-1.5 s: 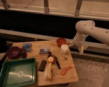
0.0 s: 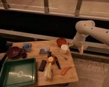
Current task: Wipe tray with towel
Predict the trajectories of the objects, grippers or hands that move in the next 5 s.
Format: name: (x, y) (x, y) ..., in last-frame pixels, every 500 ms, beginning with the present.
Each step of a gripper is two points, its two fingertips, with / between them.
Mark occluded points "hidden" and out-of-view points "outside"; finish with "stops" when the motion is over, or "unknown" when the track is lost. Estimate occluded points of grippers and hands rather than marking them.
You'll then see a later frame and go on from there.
robot's right gripper: (70, 47)/(82, 54) (70, 47)/(82, 54) (65, 47)/(77, 53) (52, 48)/(64, 51) (38, 48)/(51, 50) (37, 49)/(50, 50) (34, 48)/(46, 48) (29, 48)/(40, 47) (29, 48)/(40, 47) (33, 49)/(43, 48) (37, 50)/(47, 50)

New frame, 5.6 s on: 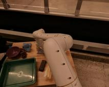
grey-blue towel: (43, 51) (43, 51) (39, 51) (31, 56) (31, 57) (28, 63) (24, 70) (20, 76) (19, 79) (20, 79) (23, 75)
robot's right gripper: (38, 50)/(45, 50) (41, 51)/(42, 51) (37, 49)/(37, 49) (28, 54)/(29, 54) (28, 55)/(29, 55) (27, 57)/(28, 57) (19, 68)/(20, 68) (12, 80)/(13, 80) (13, 80)/(14, 80) (15, 79)/(16, 79) (20, 75)/(21, 75)

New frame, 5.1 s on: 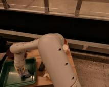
grey-blue towel: (24, 74) (21, 69) (18, 76) (17, 79) (21, 76) (22, 72) (14, 68) (16, 68) (20, 67) (25, 67) (27, 66)
robot's right gripper: (21, 74)/(22, 74) (16, 69)/(17, 68) (6, 77)/(7, 76) (14, 84)/(15, 84) (24, 79)/(24, 79) (19, 72)/(20, 71) (10, 68)/(11, 67) (11, 69)/(11, 68) (12, 69)/(13, 68) (23, 69)/(24, 69) (27, 66)/(27, 66)

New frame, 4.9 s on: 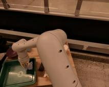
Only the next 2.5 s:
grey-blue towel: (29, 66) (19, 66) (18, 68) (21, 71) (26, 71) (22, 68)
robot's right gripper: (27, 67)/(28, 67) (19, 64)/(20, 64) (8, 68)/(9, 68) (14, 72)/(15, 72) (24, 70)/(25, 70) (22, 67)/(23, 67)

